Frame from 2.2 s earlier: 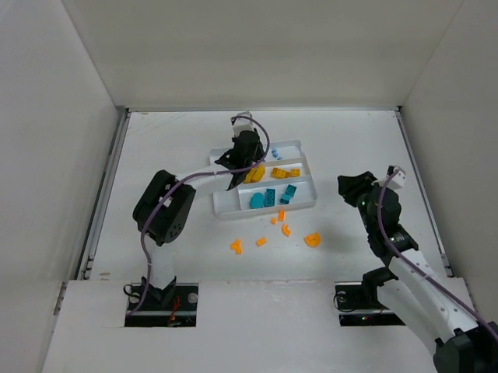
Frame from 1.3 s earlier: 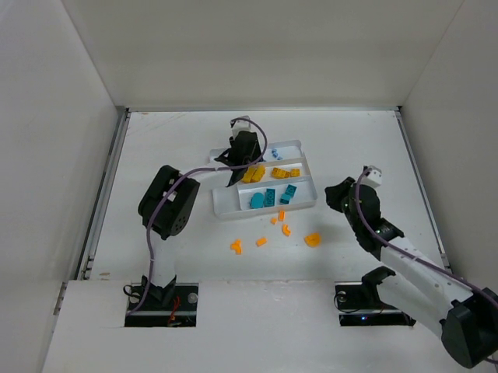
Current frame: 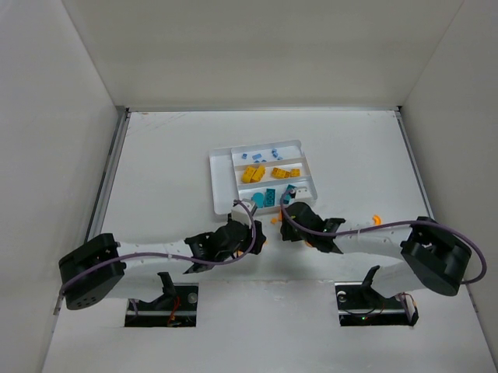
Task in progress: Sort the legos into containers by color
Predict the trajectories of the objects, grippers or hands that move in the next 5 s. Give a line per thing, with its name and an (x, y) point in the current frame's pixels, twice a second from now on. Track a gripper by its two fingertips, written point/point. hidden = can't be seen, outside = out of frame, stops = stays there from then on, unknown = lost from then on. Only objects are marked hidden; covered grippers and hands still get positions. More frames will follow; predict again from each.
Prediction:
orange rectangular lego: (261, 242) (261, 242) (255, 231) (247, 218) (226, 198) (216, 195) hidden hidden hidden hidden hidden
orange curved lego: hidden hidden hidden (277, 196) hidden (228, 201) hidden hidden hidden hidden hidden
orange half-round lego: (312, 240) (312, 240) (312, 240) (312, 240) (312, 240) (312, 240) (312, 240) (312, 240) (310, 240) (301, 239) hidden
robot's left gripper: (251, 232)/(265, 237) (252, 239)/(265, 245) (259, 238)/(267, 242) (256, 230)/(260, 232) (220, 197)/(224, 197) (216, 197)/(221, 196) (225, 192)/(230, 191) (223, 192)/(235, 189) (229, 188)/(241, 187) (231, 189)/(243, 188) (226, 188)/(238, 186)
robot's right gripper: (282, 230)/(290, 229) (287, 229)/(289, 229) (289, 218)/(292, 217) (290, 207)/(293, 207) (238, 194)/(240, 194) (232, 194)/(240, 193) (297, 216)/(307, 219) (312, 231)/(327, 238) (306, 230)/(319, 238) (291, 234)/(305, 239) (283, 235)/(294, 238)

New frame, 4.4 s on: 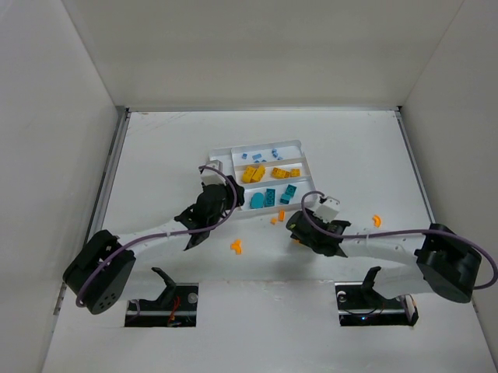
orange half-round lego: (301, 239) hidden hidden hidden hidden (283, 235) hidden hidden hidden hidden (223, 204)
robot's left gripper: (231, 189)/(243, 188) (227, 187)/(239, 186) (225, 187)/(236, 185) (223, 188)/(234, 185) (221, 188)/(233, 185) (211, 186)/(222, 182) (211, 186)/(223, 183) (211, 187)/(223, 183) (207, 184)/(219, 180) (188, 197)/(200, 192) (203, 211)/(215, 209)
robot's right gripper: (295, 232)/(308, 238) (283, 235)/(294, 238) (293, 239)/(298, 240) (283, 236)/(304, 235) (277, 230)/(293, 228) (275, 229)/(294, 227) (272, 236)/(292, 232) (276, 235)/(289, 232) (268, 220)/(282, 218) (224, 202)/(237, 198) (230, 185)/(244, 183)

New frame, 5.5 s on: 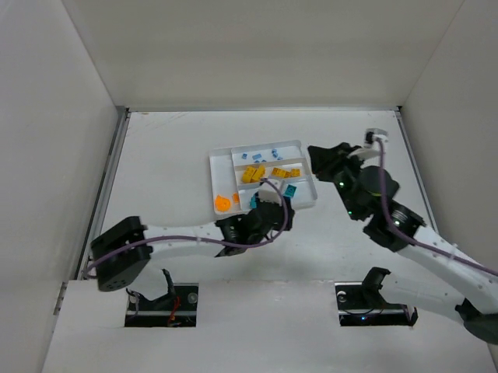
orange curved lego: hidden (377, 221) hidden hidden hidden hidden (349, 212) (346, 213) hidden hidden hidden
robot's left gripper: (280, 208)/(294, 211) (350, 211)/(367, 220) (373, 205)/(391, 215) (379, 207)/(394, 217) (371, 212)/(381, 219) (364, 218)/(368, 221) (326, 217)/(328, 219) (318, 217)/(327, 223) (337, 212)/(350, 221) (345, 210)/(350, 213) (330, 222)/(334, 226)
robot's right gripper: (310, 146)/(314, 146) (350, 163)/(356, 165) (359, 175)/(370, 180) (354, 175)/(365, 182) (340, 165)/(351, 172) (335, 162)/(345, 167) (325, 167)/(335, 171) (334, 180)/(346, 184) (340, 180)/(351, 185) (338, 180)/(350, 184) (347, 173)/(358, 176)

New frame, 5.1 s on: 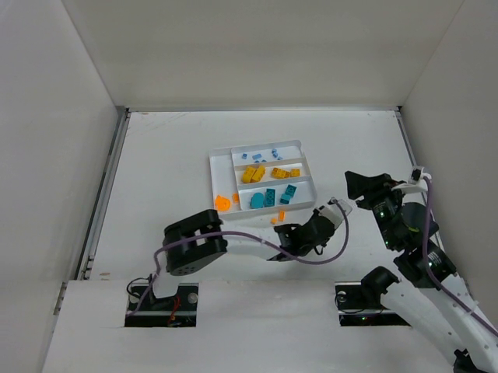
orange curved lego: hidden (265, 194) hidden hidden hidden hidden hidden hidden hidden (227, 194) (227, 194)
orange narrow lego: (281, 215) (281, 215) (281, 215) (281, 215) hidden hidden hidden hidden hidden (234, 206) (234, 206)
robot's left gripper: (326, 221)/(331, 225) (244, 183)/(250, 183) (226, 186)/(231, 185) (222, 189)/(233, 186) (220, 183)/(231, 181) (221, 184)/(232, 182) (221, 182)/(232, 179) (200, 204)/(205, 202) (226, 247)/(237, 249) (230, 250)/(242, 251) (233, 249)/(241, 248)
robot's right gripper: (347, 171)/(356, 174) (326, 188)/(331, 189) (296, 220)/(306, 221) (281, 215)/(293, 215) (277, 210)/(285, 210) (284, 217)/(288, 217) (274, 215)/(277, 215) (227, 198)/(232, 197) (234, 192)/(245, 190) (259, 194)/(270, 193) (264, 191)/(275, 189)

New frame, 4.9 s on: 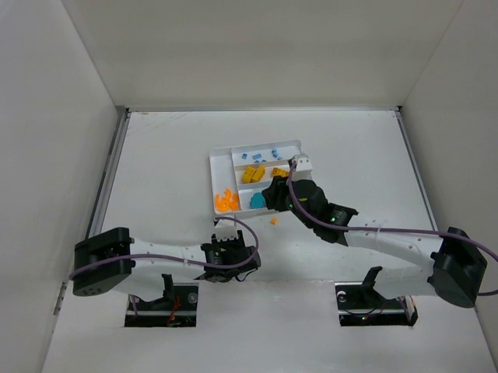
tiny orange square lego: hidden hidden hidden (239, 240) (239, 240) hidden hidden hidden hidden hidden (231, 204)
robot's left gripper: (232, 249)/(242, 248) (235, 248)/(240, 248) (224, 213)/(229, 211) (232, 183)/(236, 181) (229, 182)/(236, 180) (240, 213)/(249, 214) (237, 237)/(249, 239) (237, 238)/(244, 239) (228, 212)/(233, 212) (227, 191)/(234, 189) (220, 184)/(232, 181)
robot's right gripper: (263, 191)/(274, 189) (276, 186)/(288, 185) (288, 187)/(298, 187) (284, 194)/(290, 194) (280, 197)/(290, 197) (283, 197)/(288, 197) (281, 198)/(287, 198) (281, 197)/(287, 197) (277, 208)/(286, 207) (273, 226)/(283, 224) (268, 222)/(277, 221)

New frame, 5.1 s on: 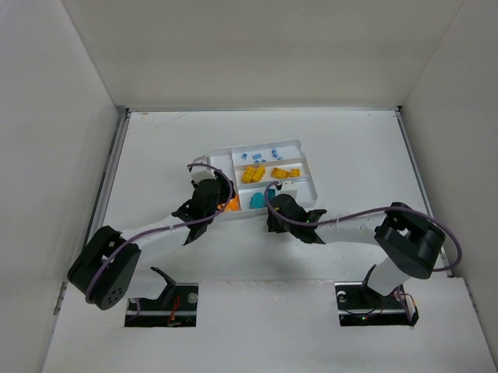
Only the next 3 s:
robot's left gripper: (219, 185)/(231, 182) (217, 185)/(229, 181) (187, 190)/(198, 182) (178, 191)/(189, 179) (178, 197)/(195, 179) (179, 199)/(197, 180) (184, 205)/(204, 188)
robot's right gripper: (268, 222)/(277, 221) (272, 219)/(275, 219) (251, 212)/(253, 212) (227, 192)/(240, 190) (288, 178)/(310, 181) (327, 191)/(348, 201) (328, 191)/(348, 202)

